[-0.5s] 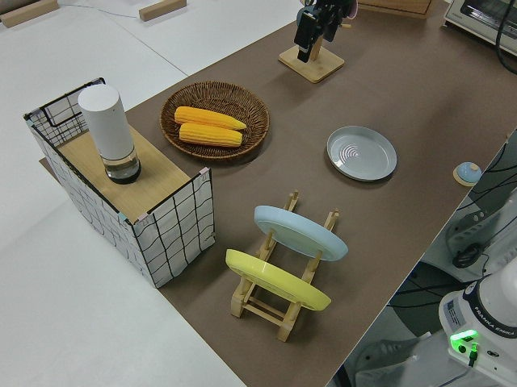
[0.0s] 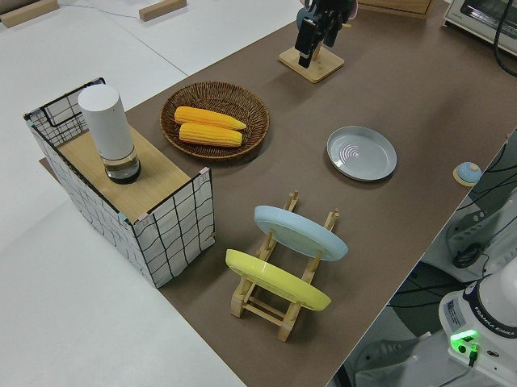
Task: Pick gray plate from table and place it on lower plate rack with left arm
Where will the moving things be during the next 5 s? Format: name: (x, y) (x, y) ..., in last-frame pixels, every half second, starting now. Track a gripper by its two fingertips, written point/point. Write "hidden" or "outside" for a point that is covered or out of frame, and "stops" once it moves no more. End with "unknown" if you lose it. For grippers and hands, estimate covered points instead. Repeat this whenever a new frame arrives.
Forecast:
gray plate: (362, 153) (362, 153) (362, 153) (362, 153) (362, 153) (362, 153) (361, 153) (358, 152) (351, 151) (337, 151) (325, 154)
black robot gripper: (304, 66)/(329, 45) (312, 86)/(335, 65) (319, 107)/(340, 84) (326, 127)/(345, 105) (331, 149)/(347, 128) (335, 171)/(349, 151) (337, 179)/(348, 164) (339, 176)/(344, 167) (335, 170)/(337, 165) (324, 161)/(327, 156) (316, 156)/(318, 151)

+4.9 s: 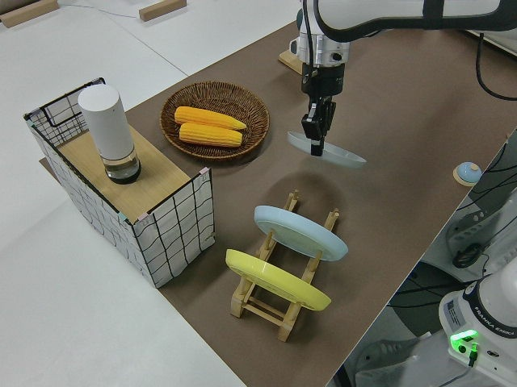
gray plate: (326, 150) (323, 163) (319, 177) (316, 190) (317, 196) stops
black robot gripper: (317, 154)/(319, 149) (314, 161)/(317, 156) (312, 168)/(314, 163) (310, 175)/(312, 170) (312, 177)/(318, 176) (316, 156)/(323, 152) (320, 136)/(328, 129) (320, 112)/(333, 101) (319, 85)/(339, 71) (313, 75)/(335, 58) (307, 72)/(327, 51)

